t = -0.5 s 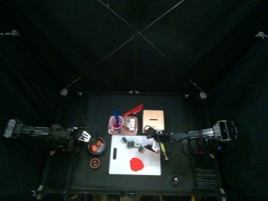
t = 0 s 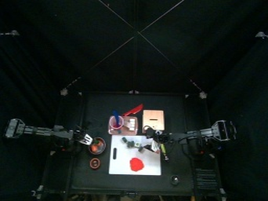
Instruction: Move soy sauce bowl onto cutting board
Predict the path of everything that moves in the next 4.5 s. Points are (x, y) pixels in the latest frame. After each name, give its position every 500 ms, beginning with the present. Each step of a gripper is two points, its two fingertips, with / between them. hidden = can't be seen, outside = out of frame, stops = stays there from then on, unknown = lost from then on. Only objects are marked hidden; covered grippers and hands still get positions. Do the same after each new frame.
metal bowl with orange and green food: (97, 146) (98, 145) (100, 144) (102, 143) (107, 146) (114, 150) (119, 153) (120, 154) stops
robot's left gripper: (90, 138)/(96, 142) (91, 138)/(97, 142) (93, 139)/(96, 141) (97, 138)/(99, 139) (102, 140)/(103, 142) (110, 145)/(112, 146) (115, 148)/(117, 150) (116, 148)/(119, 151) (115, 146)/(119, 151) (115, 138)/(119, 145)

